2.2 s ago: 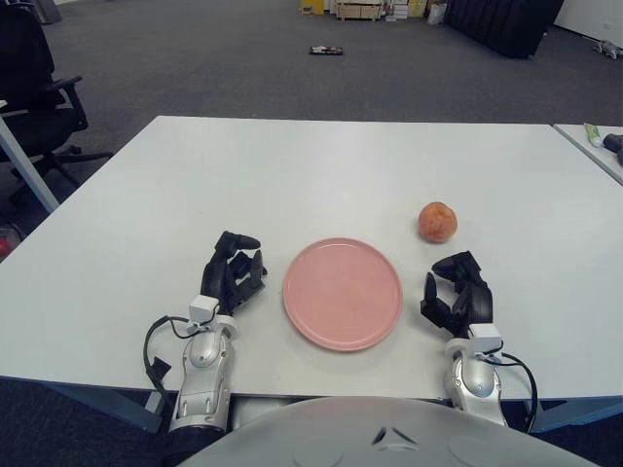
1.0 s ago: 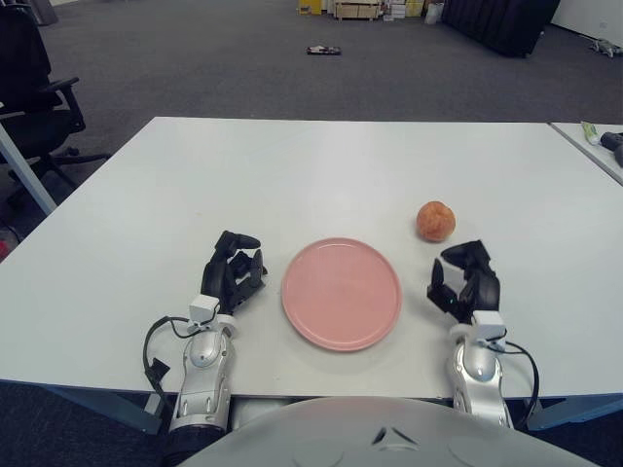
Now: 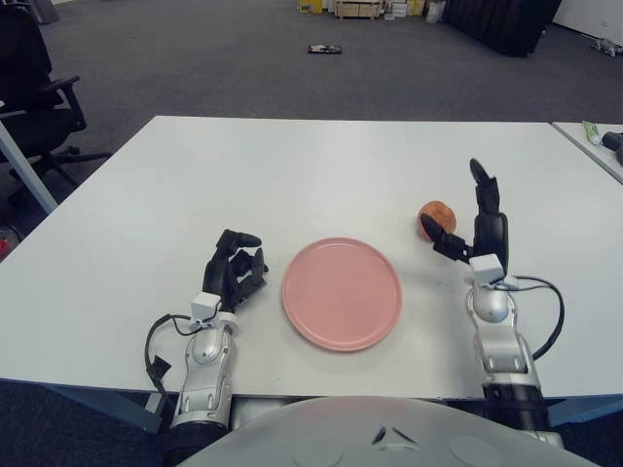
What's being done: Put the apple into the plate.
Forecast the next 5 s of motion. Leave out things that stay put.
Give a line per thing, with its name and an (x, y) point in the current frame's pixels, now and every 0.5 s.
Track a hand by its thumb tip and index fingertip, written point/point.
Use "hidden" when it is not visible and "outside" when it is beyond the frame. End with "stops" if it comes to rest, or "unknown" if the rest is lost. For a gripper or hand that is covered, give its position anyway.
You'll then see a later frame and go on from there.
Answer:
red apple: (437, 222) (437, 222) (436, 221) (435, 220) (434, 219) (426, 221) (404, 221) (396, 219) (395, 219) (404, 225) (417, 226)
right robot hand: (422, 215)/(472, 160) (413, 202)/(470, 142) (410, 199)/(460, 148) (408, 197)/(451, 155) (407, 193)/(448, 157) (403, 203)/(441, 168) (392, 236)/(428, 195) (383, 245)/(417, 202) (386, 243)/(419, 200) (389, 227)/(425, 185) (391, 200)/(428, 155)

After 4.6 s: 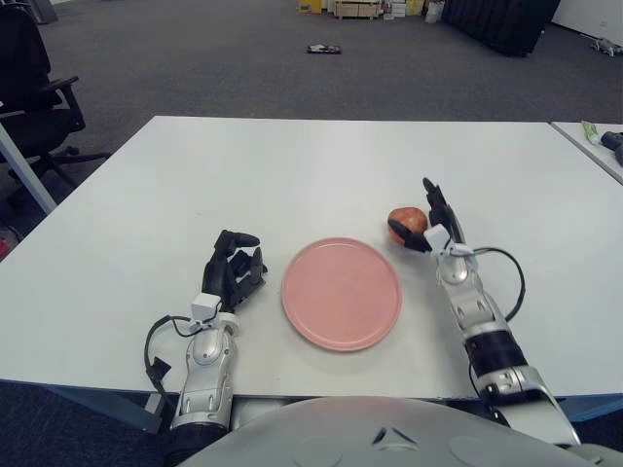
red apple: (408, 227) (419, 225) (420, 225) (411, 224) (406, 223) (403, 223) (408, 220) (407, 215) (405, 211) stops
right robot hand: (388, 220)/(424, 178) (391, 196)/(429, 149) (385, 186)/(420, 133) (378, 196)/(407, 139) (379, 211)/(404, 158) (383, 227)/(408, 178) (387, 231)/(417, 186) (387, 226)/(416, 184) (386, 218)/(412, 180) (387, 210)/(409, 178) (390, 204)/(405, 182)

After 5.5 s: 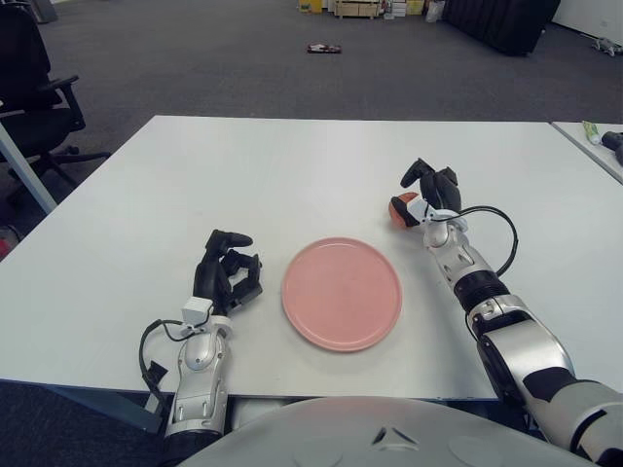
right robot hand: (392, 197)/(402, 185) (393, 197)/(401, 184) (387, 195)/(397, 179) (382, 201)/(396, 167) (377, 210)/(395, 158) (374, 222)/(390, 170) (377, 220)/(396, 171) (380, 217)/(403, 170) (381, 211)/(404, 177) (384, 209)/(398, 189) (387, 209)/(398, 190)

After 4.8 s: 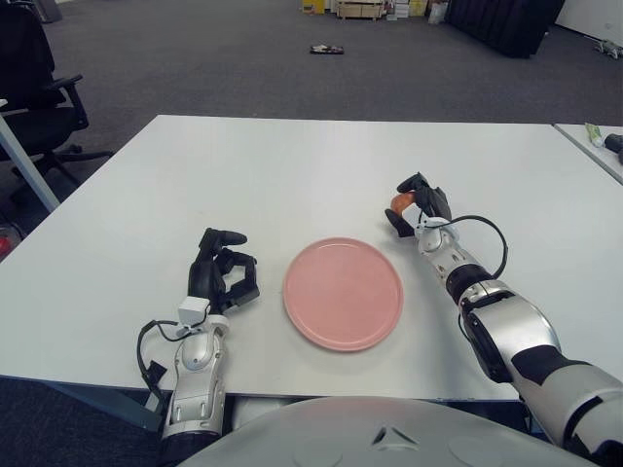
right robot hand: (386, 209)/(397, 190) (390, 208)/(400, 190) (394, 206)/(402, 190) (397, 200)/(405, 187) (399, 191)/(407, 179) (397, 189)/(404, 176) (392, 198)/(408, 174) (386, 212)/(419, 171) (384, 229)/(427, 186) (385, 225)/(429, 177) (387, 220)/(429, 176)

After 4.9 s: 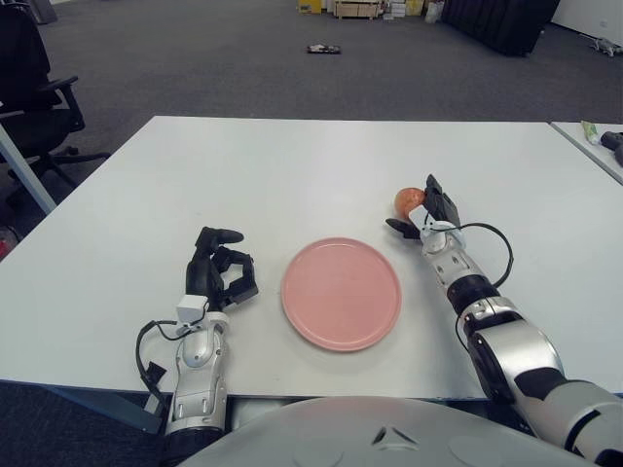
red apple: (412, 205) (411, 203) (408, 202) (408, 202) (407, 203) (405, 202) (399, 194) (388, 197) (372, 216) (354, 242) (348, 265)
right robot hand: (386, 221)/(430, 175) (389, 217)/(423, 182) (391, 215)/(417, 190) (391, 215)/(415, 190) (392, 215)/(413, 189) (391, 216)/(409, 186) (385, 209)/(403, 177) (377, 217)/(390, 176) (365, 242)/(369, 191) (352, 273)/(347, 213) (350, 297)/(337, 237)

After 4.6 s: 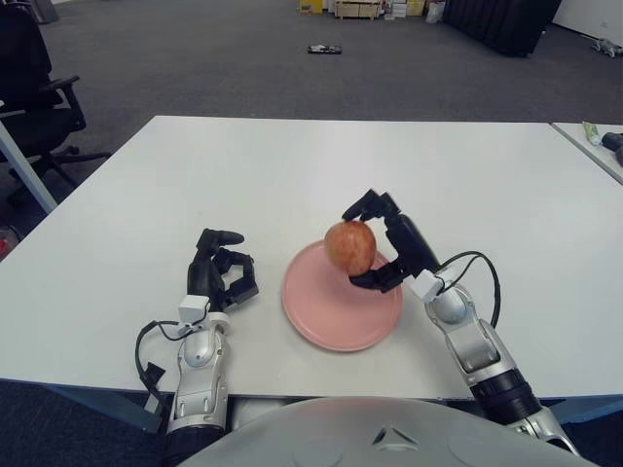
red apple: (350, 247) (348, 270) (345, 293) (341, 293) (337, 294) (333, 294) (336, 306) (339, 319) stops
right robot hand: (349, 279)/(343, 218) (350, 301)/(336, 242) (351, 323)/(329, 267) (347, 323)/(324, 259) (343, 322)/(318, 251) (339, 322)/(312, 243) (351, 315)/(330, 222) (364, 307)/(348, 201) (387, 285)/(378, 210) (409, 262)/(408, 219) (428, 245)/(433, 230)

